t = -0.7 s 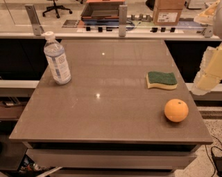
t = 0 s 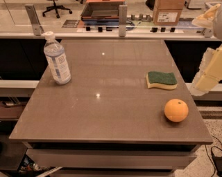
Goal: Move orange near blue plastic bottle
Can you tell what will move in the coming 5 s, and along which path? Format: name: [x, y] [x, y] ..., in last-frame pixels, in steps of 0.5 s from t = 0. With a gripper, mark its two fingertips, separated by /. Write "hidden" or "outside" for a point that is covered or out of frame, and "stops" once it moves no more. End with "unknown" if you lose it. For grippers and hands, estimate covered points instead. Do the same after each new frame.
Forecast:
robot gripper: [193, 22]/[195, 93] [190, 40]/[190, 102] [190, 53]/[188, 110] [191, 64]/[186, 118] [188, 71]/[179, 122] [185, 78]/[174, 127] [187, 89]/[174, 135] [183, 95]/[171, 136] [177, 99]/[168, 127] [172, 102]/[167, 121] [172, 102]/[166, 121]

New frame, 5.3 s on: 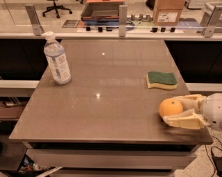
orange: [171, 110] [161, 96] [146, 88] [129, 84] [111, 84] [96, 82] [89, 76] [83, 75] [79, 78] [77, 79] [77, 79]
robot gripper: [170, 99]/[164, 119] [161, 86]/[154, 105] [146, 78]/[138, 97] [130, 75]/[121, 93] [112, 75]/[102, 92] [98, 74]/[87, 90] [91, 68]/[81, 83] [85, 68]/[76, 83] [80, 71]/[72, 85] [79, 72]/[71, 87] [79, 72]/[70, 86]

